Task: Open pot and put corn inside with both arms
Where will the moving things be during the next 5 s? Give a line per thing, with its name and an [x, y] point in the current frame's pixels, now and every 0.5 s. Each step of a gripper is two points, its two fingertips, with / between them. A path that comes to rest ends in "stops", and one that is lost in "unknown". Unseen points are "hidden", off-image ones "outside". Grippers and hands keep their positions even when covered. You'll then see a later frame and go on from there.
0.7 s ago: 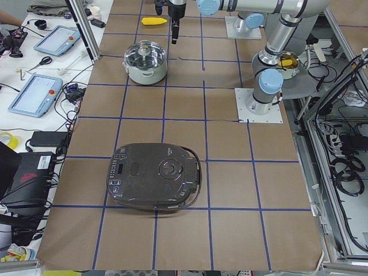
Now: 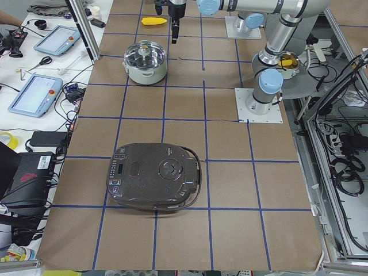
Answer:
left gripper: outside outside outside outside outside outside [154, 12]/[154, 8] [154, 17]/[154, 13] [154, 22]/[154, 18] stops
right gripper: [174, 44]/[175, 39] [174, 44]/[175, 39] [174, 44]/[175, 39] [174, 44]/[175, 39] [174, 44]/[175, 39] [170, 45]/[171, 40] [157, 49]/[158, 43] [147, 51]/[147, 45] [143, 52]/[143, 47] stops

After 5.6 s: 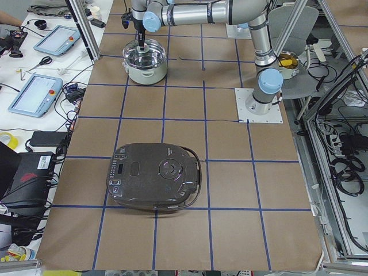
glass pot lid: [144, 53] [142, 61] [145, 74] [151, 90] [157, 107] [159, 115] stops
yellow corn cob: hidden hidden hidden hidden [146, 56] [146, 59] [146, 64] stops
left gripper: [154, 22]/[154, 20] [152, 24]/[152, 21] [151, 31]/[151, 28] [149, 42]/[149, 39] [148, 53]/[148, 49] [146, 50]/[146, 47] [144, 40]/[144, 36] outside outside outside outside
right gripper: [141, 51]/[142, 47] [140, 59]/[140, 55] [143, 72]/[143, 68] [149, 88]/[149, 84] [154, 105]/[155, 100] [157, 114]/[158, 108] [157, 111]/[157, 105] [156, 86]/[157, 81] [155, 61]/[156, 56] [159, 44]/[160, 39] [171, 40]/[172, 35]

